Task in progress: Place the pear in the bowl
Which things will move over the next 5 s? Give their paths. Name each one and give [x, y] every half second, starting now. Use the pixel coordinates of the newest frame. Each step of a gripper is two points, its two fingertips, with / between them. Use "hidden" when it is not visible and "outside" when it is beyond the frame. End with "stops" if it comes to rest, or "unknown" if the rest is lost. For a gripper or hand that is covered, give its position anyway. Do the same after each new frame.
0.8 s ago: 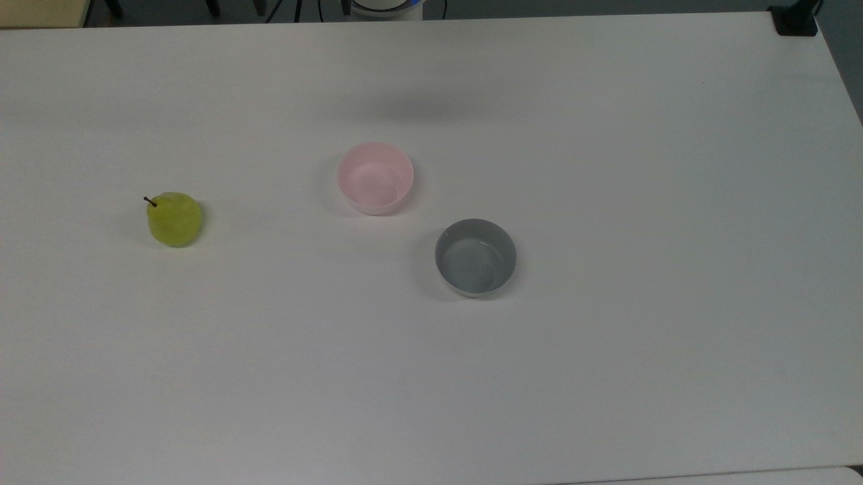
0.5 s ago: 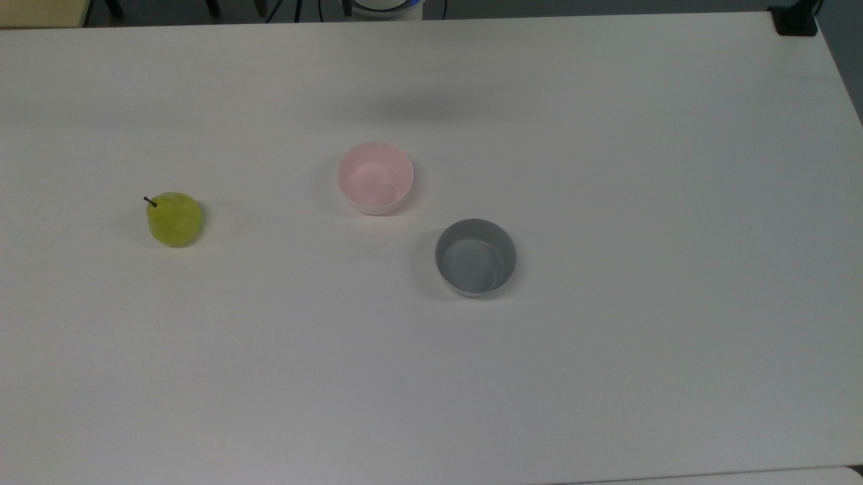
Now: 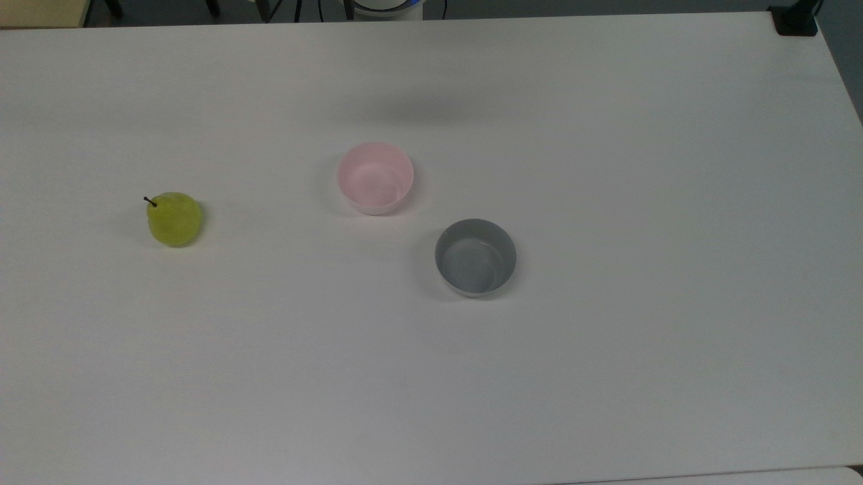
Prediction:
green pear: [174, 220] [174, 220] [174, 220] [174, 220] [174, 220] [173, 220] [168, 221] [169, 206] [195, 145] [302, 103] [374, 130]
black two-finger gripper: [266, 22]/[351, 20] [246, 30]/[331, 19] [141, 96]/[225, 89] [134, 182]/[208, 177] [132, 199]/[203, 195] [132, 213]/[198, 209] [140, 221]/[187, 218] [140, 205]/[189, 202] [164, 146]/[216, 142] [273, 104]/[325, 100] [350, 132]/[395, 128]

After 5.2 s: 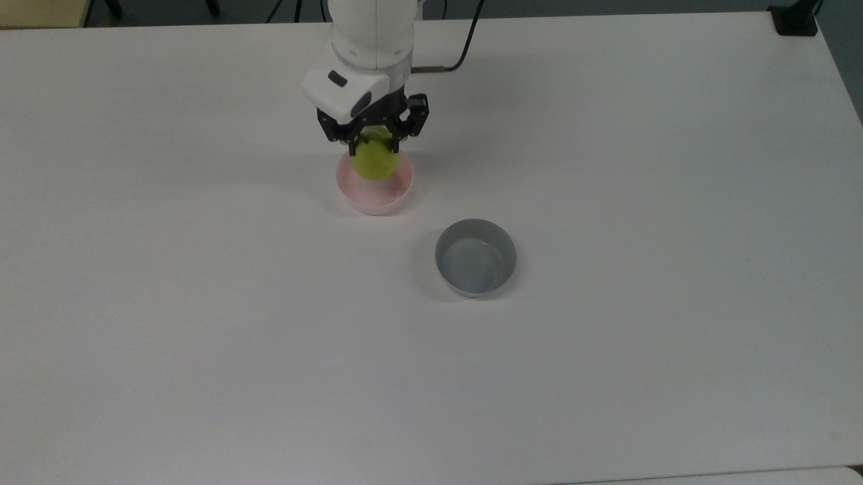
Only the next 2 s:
green pear: [374, 154] [375, 179] stops
black two-finger gripper: [352, 156]/[396, 152] [355, 180]/[396, 178] [357, 186]/[399, 183] [336, 174]/[396, 173] [295, 118]/[371, 124]

